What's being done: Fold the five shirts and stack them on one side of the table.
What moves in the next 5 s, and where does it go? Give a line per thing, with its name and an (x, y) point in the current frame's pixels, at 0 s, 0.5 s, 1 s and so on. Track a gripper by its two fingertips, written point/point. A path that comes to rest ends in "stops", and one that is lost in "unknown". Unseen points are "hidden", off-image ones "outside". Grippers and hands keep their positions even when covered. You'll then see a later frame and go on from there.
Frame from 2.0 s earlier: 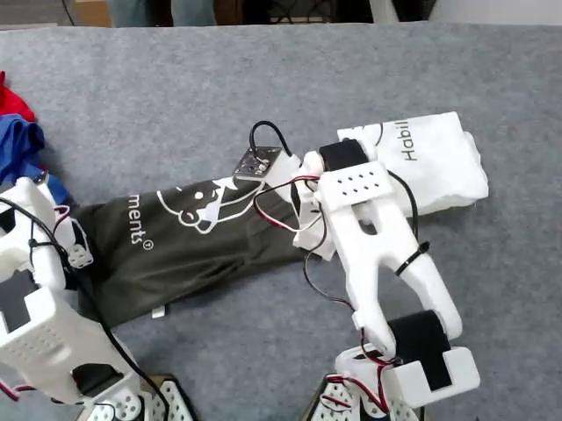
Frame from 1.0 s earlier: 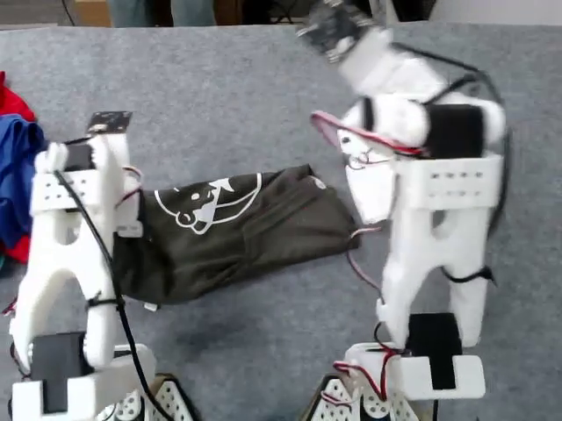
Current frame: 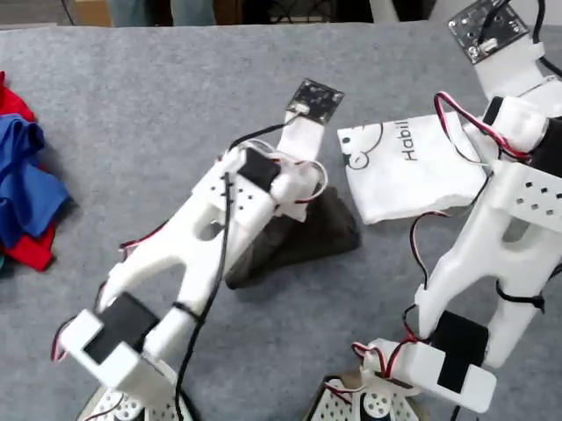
dark olive T-shirt: (283, 223) (279, 221) (278, 221) (278, 221) (281, 219) (281, 219) (281, 219) (284, 219) (292, 220) (296, 220) (297, 221)
left gripper: (291, 217)/(297, 218) (310, 218)/(322, 220) (195, 136)/(225, 125) (87, 186)/(107, 176) (128, 246)/(140, 243) (131, 252)/(143, 249) (140, 274)/(151, 270) (143, 280)/(153, 276) stops
right gripper: (481, 159)/(491, 139) (481, 159)/(491, 139) (368, 161)/(378, 140) (248, 207)/(263, 195) (308, 161)/(317, 156) (295, 148)/(311, 139) (269, 196)/(281, 189) (301, 214)/(307, 211) (351, 234)/(358, 231) (375, 237)/(381, 233) (376, 250)/(384, 247)

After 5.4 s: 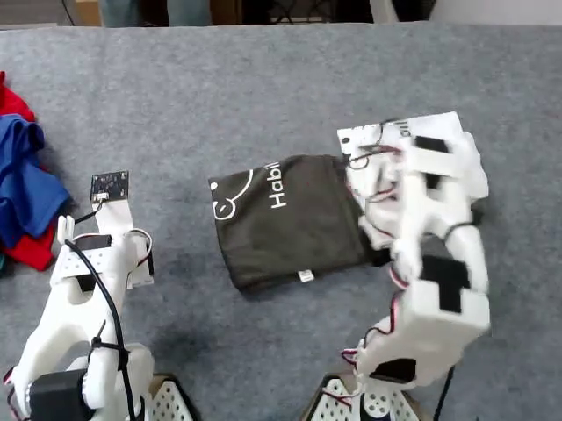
left gripper: (143, 281)/(153, 277) (183, 250)/(193, 248) (223, 218)/(233, 218) (207, 228)/(217, 228) (191, 238)/(201, 237) (176, 247)/(185, 246) (176, 251)/(186, 250) (177, 253)/(186, 252) (172, 234)/(193, 231) (195, 211)/(222, 205) (224, 196)/(242, 191)
right gripper: (378, 261)/(385, 258) (364, 256)/(377, 253) (350, 252)/(368, 248) (354, 254)/(368, 242) (359, 257)/(369, 236) (364, 260)/(369, 230) (342, 249)/(350, 231) (334, 243)/(341, 234) stops

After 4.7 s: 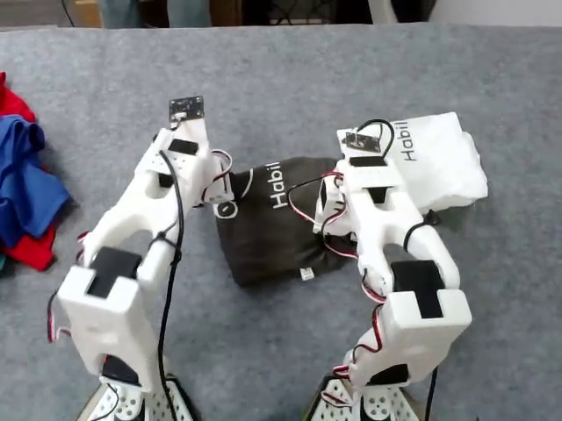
dark olive T-shirt: (298, 219) (299, 218) (302, 205) (318, 130) (394, 109) (427, 138) (440, 158) (441, 160) (442, 162) stops
left gripper: (212, 204)/(238, 196) (232, 190)/(244, 187) (242, 181)/(250, 179) (259, 116)/(268, 113) (315, 118)/(324, 117) (338, 142)/(349, 143) (326, 149)/(340, 150) (297, 141)/(310, 140) (268, 133)/(280, 130) (249, 130)/(260, 126) (225, 123)/(237, 117)
right gripper: (337, 241)/(342, 236) (337, 241)/(342, 236) (338, 220)/(343, 215) (355, 160)/(359, 154) (430, 138)/(434, 132) (455, 153)/(459, 147) (452, 165)/(456, 158) (448, 166)/(453, 159) (444, 168)/(450, 160) (453, 156)/(461, 146) (465, 134)/(477, 124)

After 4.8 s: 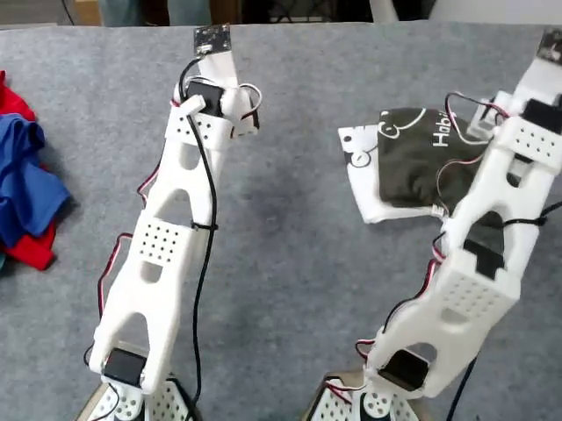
teal T-shirt: (2, 261) (2, 261) (2, 261) (2, 261) (2, 261) hidden hidden hidden (241, 220) stops
left gripper: (247, 133)/(258, 129) (193, 108)/(206, 100) (70, 105)/(90, 92) (8, 178)/(23, 168) outside outside outside outside (105, 231)/(142, 236) (103, 245)/(132, 247) (100, 259)/(118, 256)
right gripper: (471, 137)/(480, 125) (458, 130)/(471, 121) (400, 150)/(415, 146) (374, 157)/(389, 155) (369, 146)/(384, 141) (366, 142)/(381, 134) (364, 143)/(379, 135) (353, 147)/(369, 140) (334, 153)/(351, 147) (302, 171)/(319, 165) (267, 198)/(284, 190)

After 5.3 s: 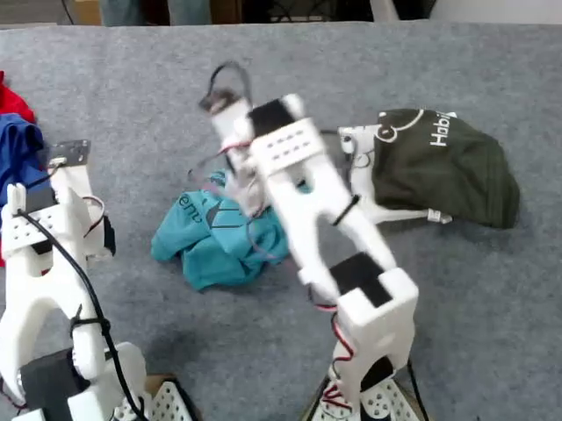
teal T-shirt: (241, 220) (239, 221) (256, 205) (267, 205) (277, 213) (279, 212) (277, 211) (249, 214) (215, 219) (185, 226) (169, 241)
left gripper: (98, 258)/(114, 253) (104, 253)/(122, 249) (123, 235)/(141, 228) (134, 231)/(151, 224) (179, 262)/(201, 263) (207, 277)/(225, 279) (225, 284)/(235, 285) (172, 269)/(181, 267) (102, 247)/(110, 243) (42, 239)/(49, 233) (21, 284)/(28, 279)
right gripper: (250, 217)/(268, 204) (243, 218)/(250, 212) (250, 162)/(259, 154) (272, 148)/(280, 139) (308, 164)/(314, 157) (315, 163)/(320, 156) (313, 160)/(318, 153) (300, 171)/(306, 162) (284, 187)/(292, 174) (266, 207)/(276, 193) (238, 246)/(254, 234)

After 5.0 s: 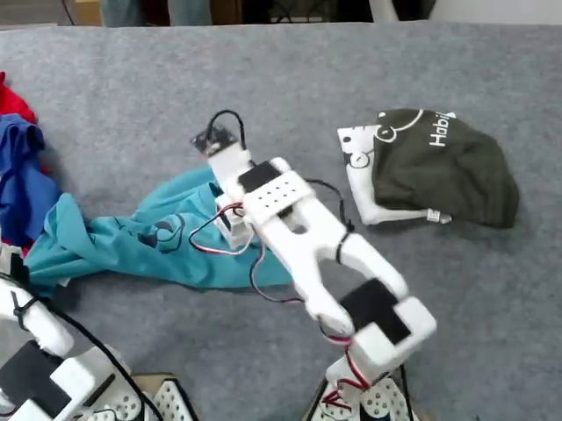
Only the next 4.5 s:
teal T-shirt: (169, 241) (186, 243) (211, 259) (218, 268) (215, 269) (220, 271) (228, 277) (236, 283) stops
left gripper: (21, 284)/(28, 279) (23, 284)/(30, 279) (49, 294)/(57, 288) (52, 308)/(61, 303) (43, 312)/(54, 307) (45, 312)/(57, 307) (46, 312)/(57, 307) (45, 312)/(57, 306) (48, 315)/(60, 310) (52, 318)/(63, 313)
right gripper: (238, 246)/(254, 234) (282, 261)/(299, 254) (341, 277)/(360, 265) (323, 257)/(341, 242) (251, 218)/(268, 206) (257, 213)/(268, 206) (271, 206)/(283, 199) (283, 197)/(298, 187) (275, 197)/(288, 189) (261, 201)/(271, 195)

